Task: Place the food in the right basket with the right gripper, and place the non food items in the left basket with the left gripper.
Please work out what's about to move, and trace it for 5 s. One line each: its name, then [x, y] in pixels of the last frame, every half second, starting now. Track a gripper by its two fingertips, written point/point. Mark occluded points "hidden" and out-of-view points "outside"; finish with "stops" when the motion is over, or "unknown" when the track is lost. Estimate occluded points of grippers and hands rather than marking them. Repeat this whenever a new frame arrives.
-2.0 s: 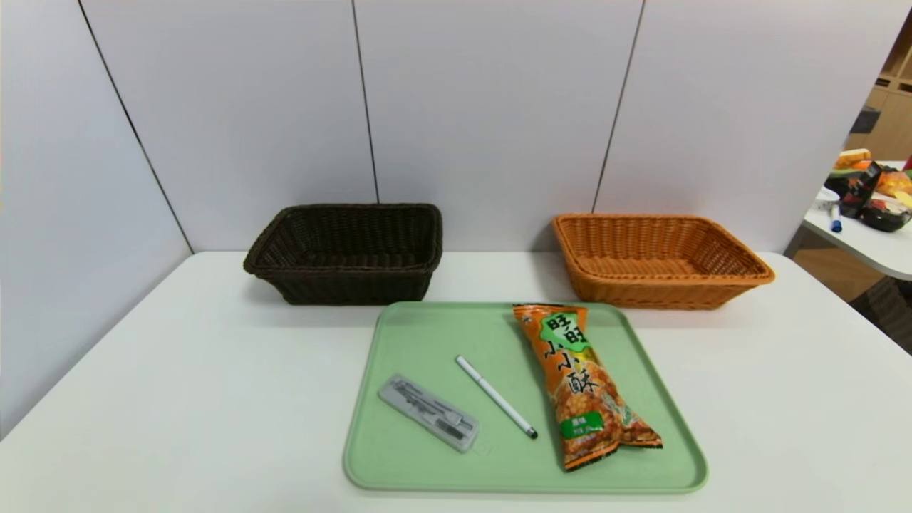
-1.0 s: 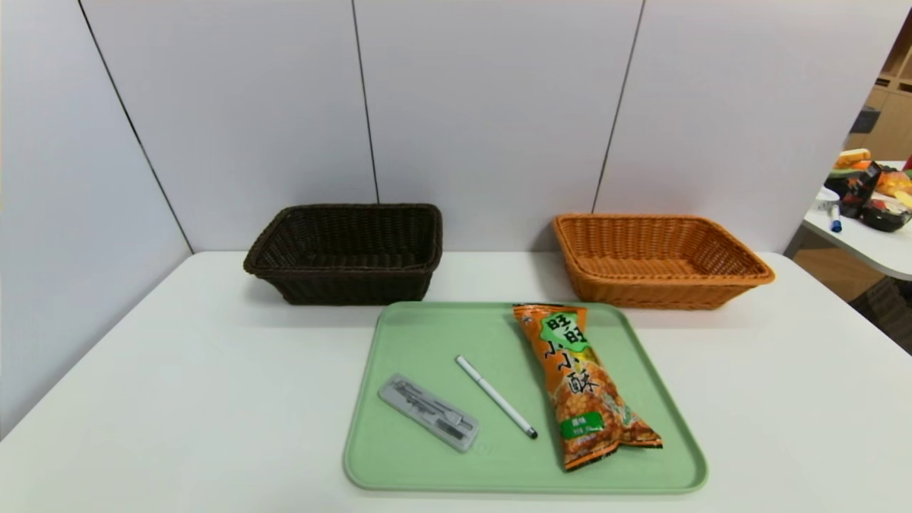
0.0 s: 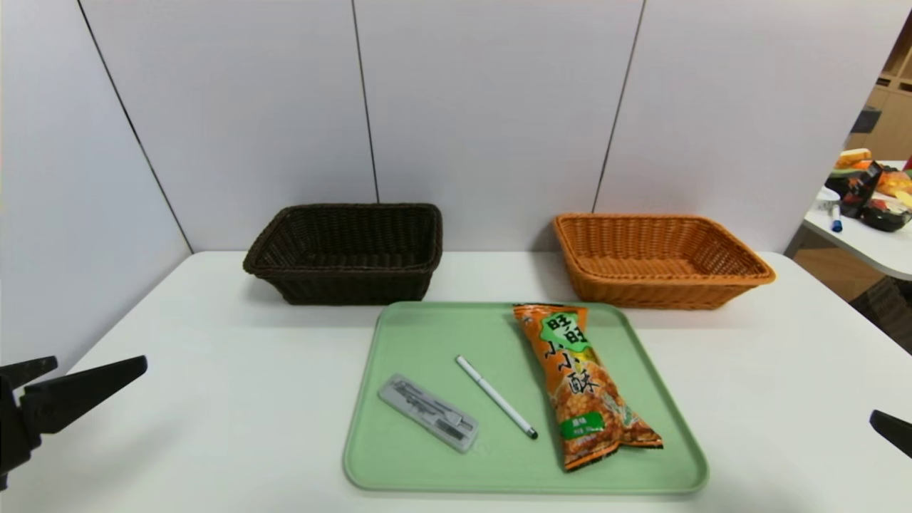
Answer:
robot's left gripper: [46, 377]/[138, 370] [131, 347]/[209, 339] [195, 352]/[265, 352] [234, 364]/[301, 370] [244, 368]/[311, 376] [246, 370]/[313, 378] [249, 365]/[315, 373] [302, 368]/[371, 385] [314, 372]/[383, 391] stops
robot's right gripper: [879, 422]/outside [809, 391]/[889, 386] [761, 373]/[831, 369] [745, 376]/[812, 369] [721, 379]/[784, 369] [683, 363]/[743, 354] [669, 363]/[728, 353] [665, 367]/[725, 358] [616, 363]/[680, 355] [555, 361]/[625, 352] [535, 369]/[604, 361]

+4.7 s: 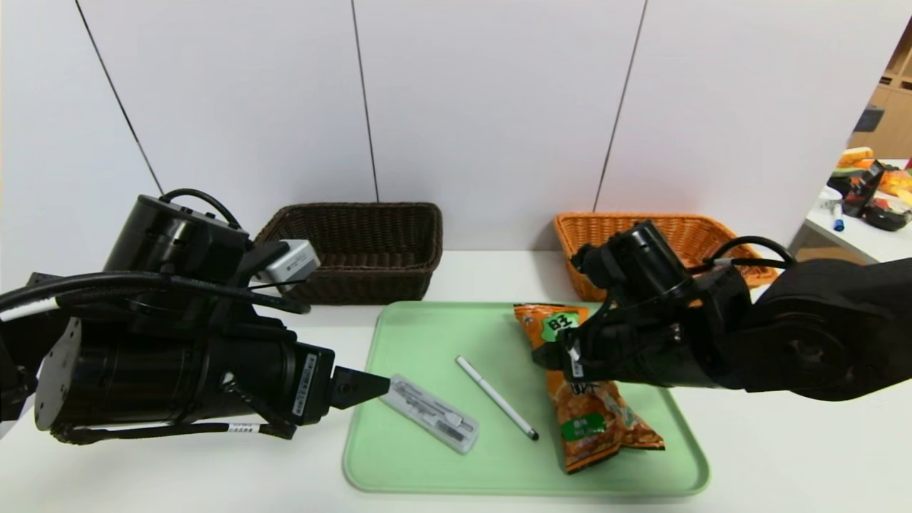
orange snack bag: [581, 385] [581, 385] [582, 379] [585, 364] [619, 331] [682, 281] [746, 231] [751, 205] [719, 196] [687, 196] [657, 234]
robot's right gripper: [540, 359]/[610, 351] [535, 375]/[603, 366] [552, 374]/[584, 369] [561, 362]/[579, 360] [575, 326]/[593, 325] [660, 269]/[678, 269] [749, 231]/[768, 227] [748, 204]/[764, 192] [720, 195]/[729, 180] [682, 208]/[687, 194] [652, 239]/[656, 227]

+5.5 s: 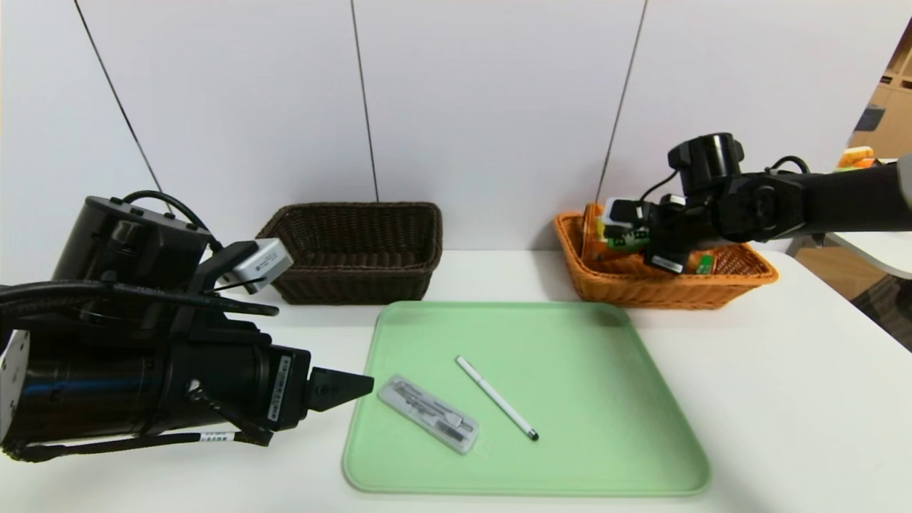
robot's left gripper: [294, 373]/[365, 388] [294, 372]/[364, 386] [295, 367]/[366, 381] [300, 360]/[370, 371] [299, 360]/[369, 370] [299, 360]/[369, 370] [309, 363]/[376, 375] [343, 343]/[406, 357] [415, 338]/[478, 360] [425, 351]/[496, 366] [404, 367]/[484, 375]
robot's right gripper: [646, 251]/[651, 233] [643, 257]/[654, 217] [661, 226]/[691, 178] [689, 196]/[755, 160] [697, 245]/[768, 224] [689, 341]/[750, 309] [691, 393]/[745, 345] [694, 399]/[749, 352] [677, 379]/[734, 337] [663, 374]/[720, 334] [660, 379]/[717, 341]

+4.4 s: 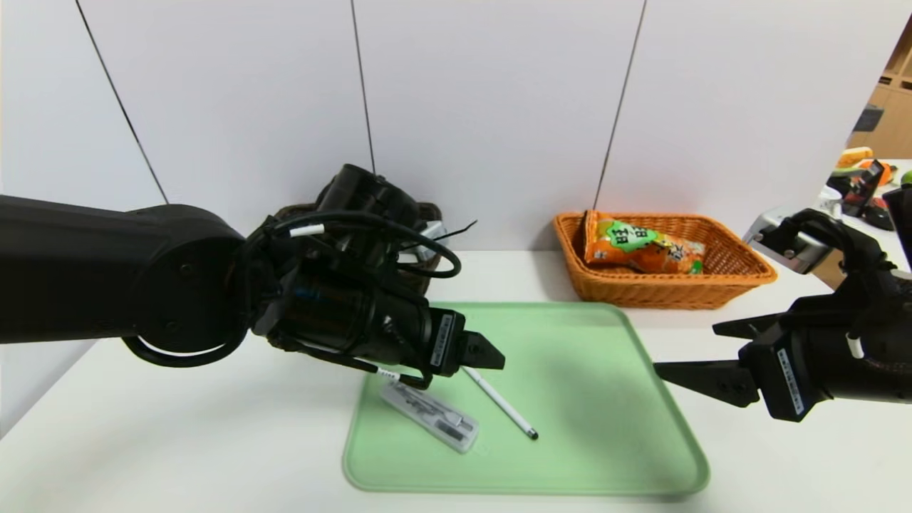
clear plastic compass case: [428, 413] [428, 413] [428, 413] [428, 413] [428, 413] [428, 413] [428, 413] [428, 413] [428, 413] [428, 417] [414, 398]
robot's left gripper: [427, 349]/[497, 365] [408, 363]/[485, 373] [391, 389]/[477, 388] [383, 410]/[471, 401] [390, 419]/[475, 403] [384, 415]/[466, 391] [380, 414]/[456, 379] [379, 422]/[453, 385] [380, 428]/[452, 392] [397, 421]/[439, 400] [407, 413]/[429, 403]
robot's right gripper: [665, 373]/[722, 333] [661, 380]/[718, 340] [660, 383]/[717, 346] [649, 383]/[706, 347] [646, 386]/[703, 352] [644, 389]/[701, 354] [644, 391]/[701, 356] stops

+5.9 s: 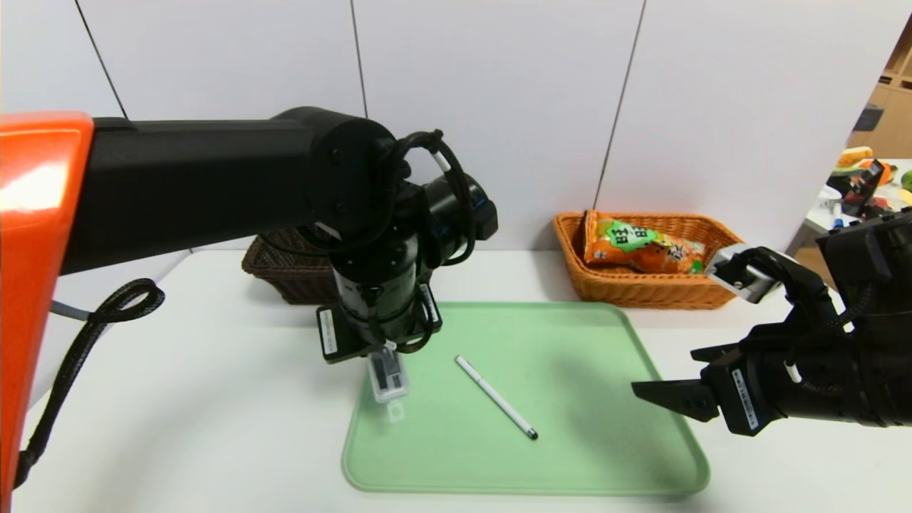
clear plastic compass case: [383, 352] [342, 305] [300, 257] [300, 235] [308, 233] [318, 234] [327, 234] [335, 233] [344, 231] hidden hidden
robot's left gripper: [360, 345]/[385, 339] [315, 300]/[341, 298] [280, 249]/[303, 254] [291, 227]/[306, 240] [308, 227]/[314, 243] [321, 225]/[323, 241] [334, 245]/[336, 260] [339, 243]/[341, 257] [347, 228]/[352, 241] [345, 218]/[357, 250] [330, 188]/[360, 217]
robot's right gripper: [643, 392]/[699, 358] [648, 394]/[706, 360] [652, 404]/[709, 369] [655, 413]/[713, 378] [659, 418]/[717, 384] [658, 422]/[715, 388] [654, 427]/[712, 393] [649, 422]/[706, 389] stops

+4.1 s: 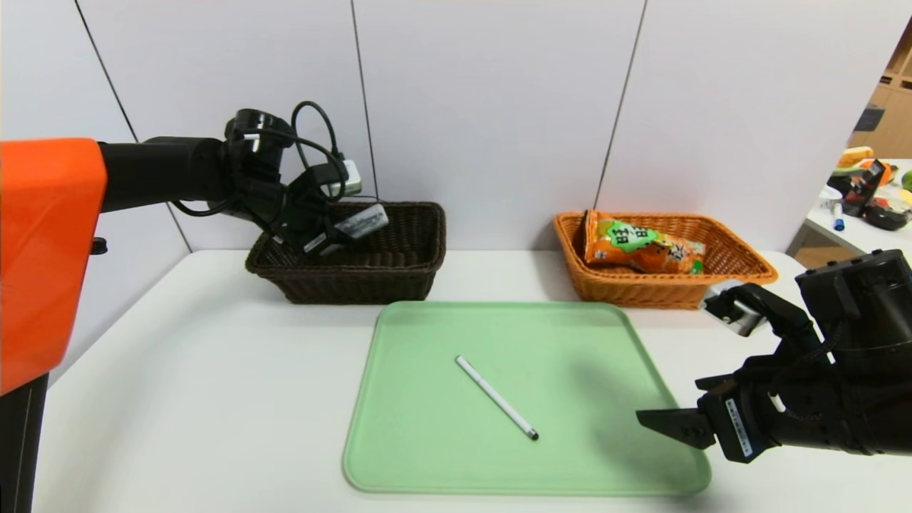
robot's left gripper: [347, 227]/[353, 244] [343, 214]/[358, 247] [324, 189]/[360, 213] [331, 247]/[371, 273] [381, 288]/[421, 327] [420, 322]/[452, 377] [442, 333]/[449, 404] [468, 348]/[473, 421] [498, 352]/[492, 426] [508, 364]/[498, 438] [518, 371]/[498, 446]
robot's right gripper: [647, 421]/[704, 388] [647, 422]/[704, 389] [647, 416]/[705, 384] [648, 407]/[705, 375] [639, 389]/[694, 356] [637, 388]/[692, 356] [640, 402]/[695, 370] [646, 408]/[701, 375] stops

